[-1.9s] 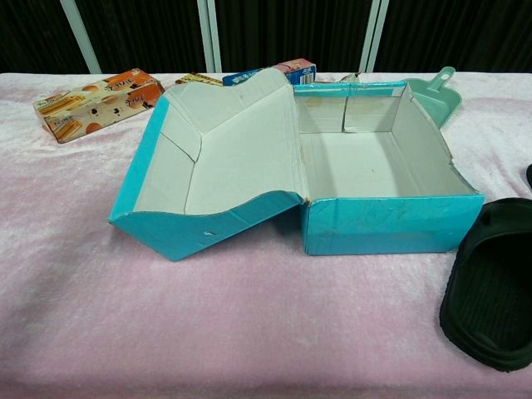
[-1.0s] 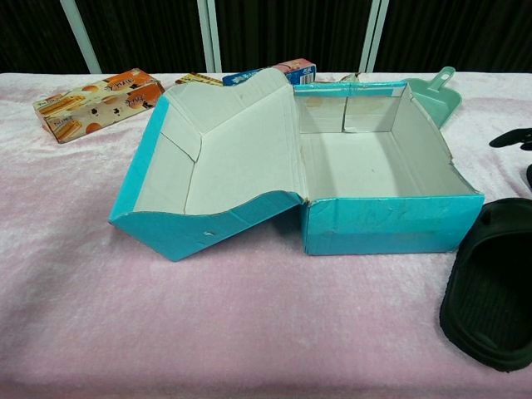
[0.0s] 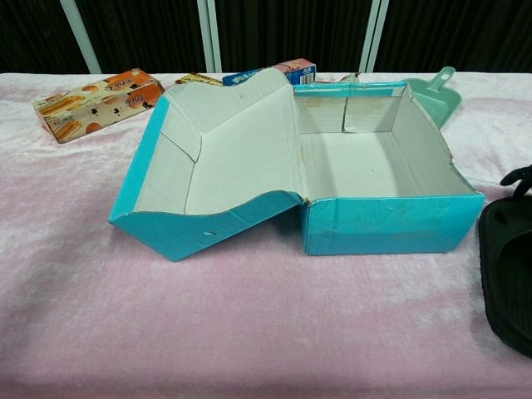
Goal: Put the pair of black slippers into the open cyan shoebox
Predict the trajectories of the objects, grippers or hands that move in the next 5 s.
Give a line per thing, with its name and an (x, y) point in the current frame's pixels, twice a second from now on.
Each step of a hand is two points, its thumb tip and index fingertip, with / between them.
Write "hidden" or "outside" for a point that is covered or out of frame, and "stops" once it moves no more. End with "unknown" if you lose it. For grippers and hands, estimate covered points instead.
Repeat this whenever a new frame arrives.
black slipper: (517, 276) (515, 243) (514, 186) (494, 133) (387, 78) (341, 100) (313, 122) (317, 142) (323, 145) stops
five-fingered robot hand: (530, 229)/(502, 184) (529, 199)/(498, 155) (529, 147)/(502, 100) (520, 83)/(480, 43) (405, 43)/(362, 13) (364, 64)/(331, 39) (339, 86)/(314, 64) (341, 108)/(316, 85) (332, 114)/(314, 80) (330, 130)/(318, 73) (341, 150)/(327, 72)

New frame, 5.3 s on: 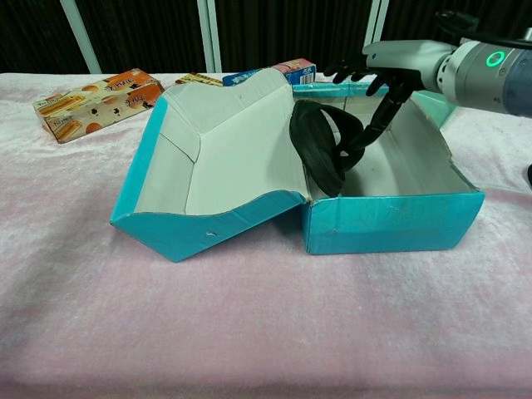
black slipper: (530, 176) (530, 176) (530, 176) (530, 176) hidden (530, 176) (530, 176) (530, 176) (530, 176) (529, 178) (527, 158)
five-fingered robot hand: (347, 150)/(325, 74) (336, 116)/(303, 88) (330, 172)/(285, 139) (338, 187)/(296, 155) (353, 195)/(307, 154) (424, 160)/(371, 80) (520, 130)/(500, 50) (527, 125)/(520, 54) outside outside outside

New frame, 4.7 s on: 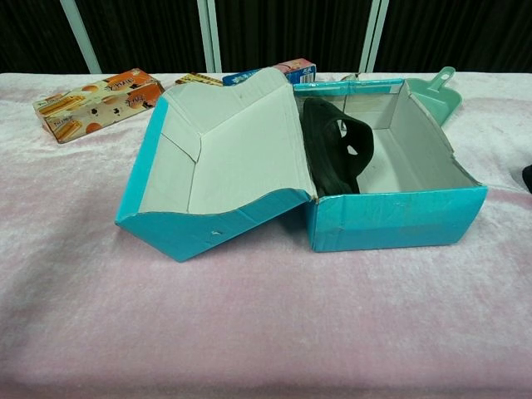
black slipper: (529, 179) (525, 145) (517, 52) (457, 67) (427, 80) (412, 78) (399, 104) (401, 118) (404, 126) stops
five-fingered robot hand: outside outside outside (474, 40)/(432, 20) (426, 47)/(397, 28) (418, 47)/(402, 25) (400, 69)/(390, 47) (403, 82)/(397, 62) (420, 104)/(427, 65) (445, 121)/(435, 61) (462, 71)/(416, 49)

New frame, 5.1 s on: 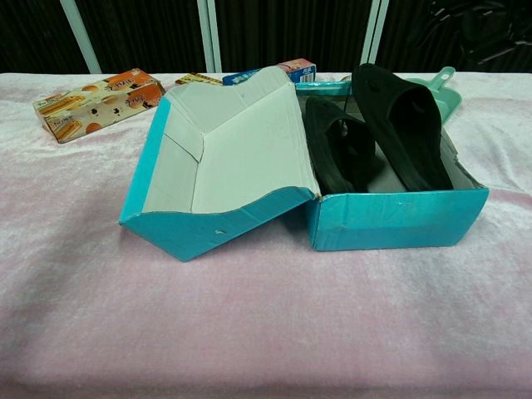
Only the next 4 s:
black slipper: (338, 147) (338, 147) (342, 146) (344, 145) (349, 142) stops
open cyan shoebox: (303, 163) (303, 163) (305, 162) (306, 162) (311, 161) (318, 160) stops
five-fingered robot hand: (465, 58)/(411, 47) (407, 83)/(356, 76) (424, 109)/(383, 78) (425, 131)/(386, 97) (425, 134)/(386, 104) (431, 130)/(391, 108) (447, 122)/(405, 83) (460, 111)/(420, 38) outside

